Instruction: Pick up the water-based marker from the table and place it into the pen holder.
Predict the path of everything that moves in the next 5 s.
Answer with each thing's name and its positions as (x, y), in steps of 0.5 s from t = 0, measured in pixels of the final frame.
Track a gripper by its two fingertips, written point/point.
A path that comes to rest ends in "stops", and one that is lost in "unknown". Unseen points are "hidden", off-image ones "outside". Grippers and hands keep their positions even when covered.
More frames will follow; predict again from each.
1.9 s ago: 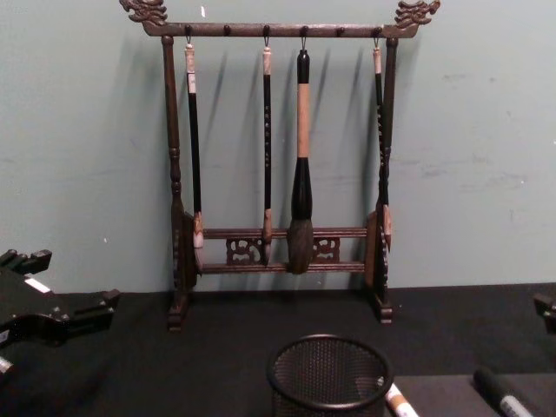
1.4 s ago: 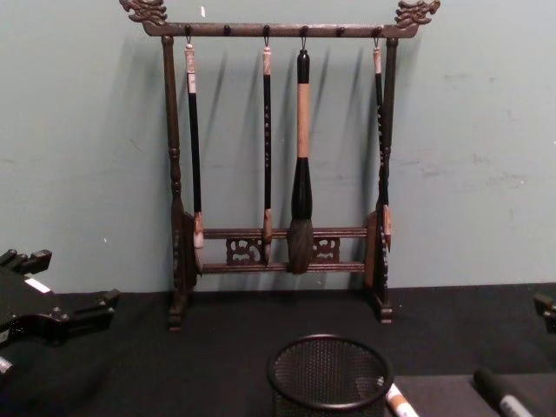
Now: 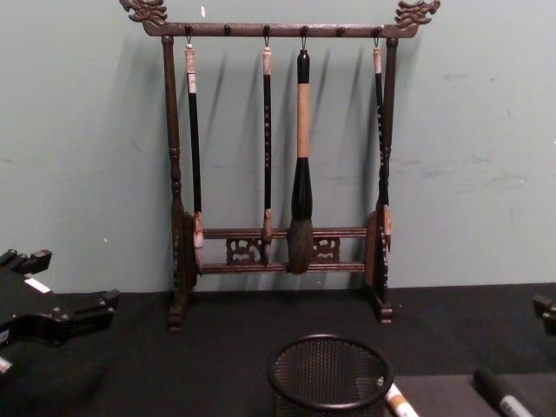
black and silver marker: (515, 408) (515, 408) (515, 408) (515, 408) (515, 408) (515, 408) (515, 408) (515, 408) (515, 408) (510, 409) (507, 399)
robot's right gripper: (542, 304)/outside (522, 314)/outside (481, 328)/(539, 303) (461, 365)/(518, 337) (461, 386)/(518, 358) (471, 397)/(530, 370) (471, 407)/(531, 380) (471, 413)/(531, 387) (474, 412)/(527, 388) (488, 405)/(514, 393) (495, 402)/(509, 395)

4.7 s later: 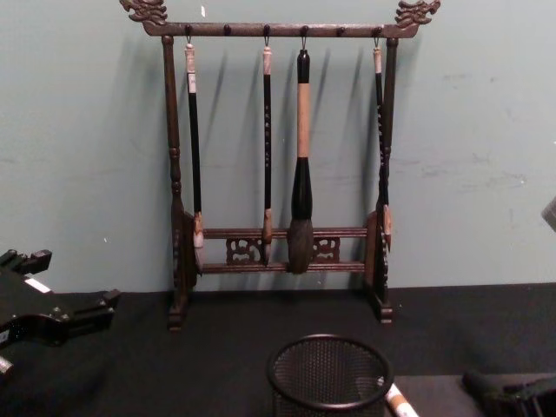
black and silver marker: (507, 410) (507, 392) (501, 319) (461, 242) (389, 228) (334, 268) (313, 291) (311, 318) (314, 336) (316, 353) (318, 367)
robot's right gripper: (494, 402)/(510, 395) (491, 389)/(506, 382) (480, 299)/(494, 292) (438, 195)/(453, 190) (361, 190)/(376, 184) (308, 234)/(323, 227) (284, 257)/(299, 249) (281, 287)/(297, 278) (278, 288)/(298, 276) (261, 295)/(311, 266) (271, 286)/(334, 252)

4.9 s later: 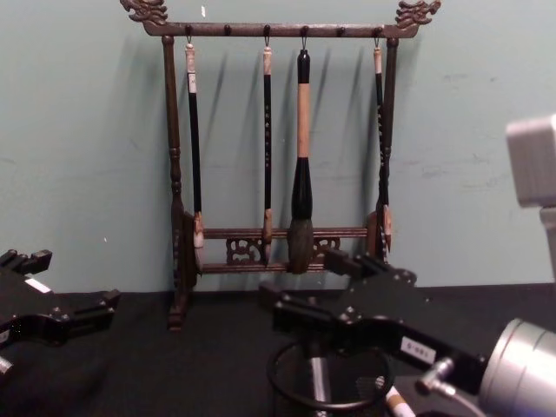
robot's right gripper: (263, 294)/(327, 258) (344, 250)/(405, 223) (416, 328)/(474, 300) (402, 384)/(457, 352) (382, 403)/(437, 370) (370, 411)/(424, 377) outside/(427, 387) outside/(429, 389) outside/(424, 391) (391, 412)/(412, 399) (398, 409)/(409, 402)

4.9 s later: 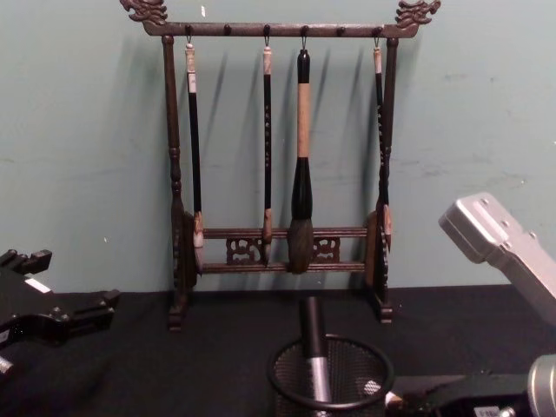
black and silver marker: (318, 367) (318, 367) (318, 367) (318, 367) (318, 367) (318, 367) (318, 367) (322, 367) (328, 367) (333, 366) (328, 366)
white marker with tan band: (411, 414) (419, 392) (422, 292) (383, 245) (346, 260) (333, 283) (322, 301) (312, 325) (295, 360) (302, 386) (296, 378)
robot's right gripper: (398, 409)/(409, 402) (395, 377)/(406, 371) (397, 260)/(409, 256) (352, 185)/(364, 182) (313, 224)/(325, 221) (304, 245)/(316, 241) (292, 260)/(304, 256) (286, 280)/(299, 275) (279, 280)/(303, 271) (262, 285)/(318, 265) (310, 223)/(375, 205)

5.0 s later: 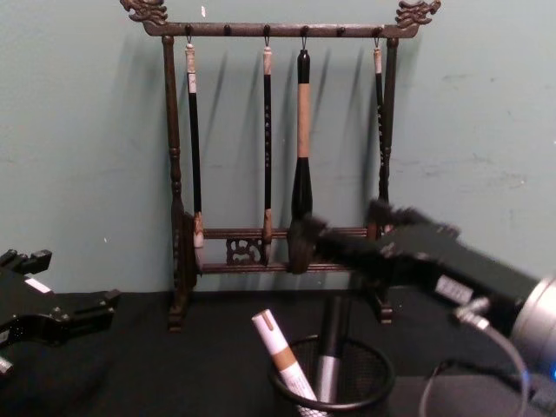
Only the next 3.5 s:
robot's right gripper: (310, 223)/(375, 205) (433, 205)/(498, 189) (487, 304)/(554, 284) (487, 317)/(554, 297) stops

